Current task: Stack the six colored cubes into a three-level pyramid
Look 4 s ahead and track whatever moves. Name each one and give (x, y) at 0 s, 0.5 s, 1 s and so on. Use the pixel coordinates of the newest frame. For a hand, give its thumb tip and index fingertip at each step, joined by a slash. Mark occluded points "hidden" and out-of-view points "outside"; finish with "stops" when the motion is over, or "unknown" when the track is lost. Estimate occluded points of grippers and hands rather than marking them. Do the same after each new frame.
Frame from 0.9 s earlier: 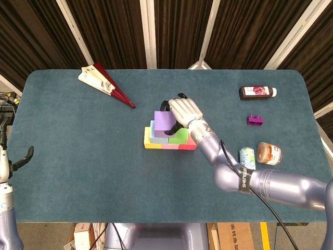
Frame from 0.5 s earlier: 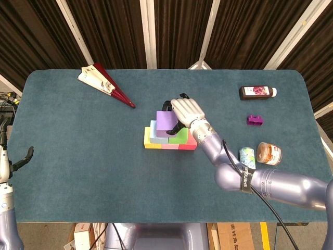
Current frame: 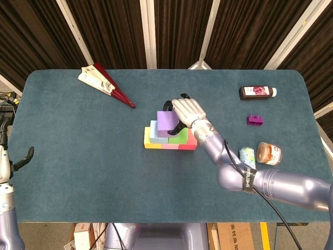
left robot hand: (33, 147)/(9, 118) (33, 147)/(10, 118) (33, 147)/(10, 118) (32, 147)/(9, 119) (31, 147)/(7, 119) (31, 148)/(7, 119) (32, 150)/(10, 121) (35, 157)/(15, 127) (29, 165)/(9, 135)
right robot hand: (169, 132)/(165, 111) (170, 133)/(166, 112) (171, 133)/(167, 112) (171, 133)/(165, 109) (170, 133)/(164, 105) (174, 131)/(168, 96) (208, 125)/(210, 84) (263, 143)/(276, 103) (279, 170)/(292, 135)

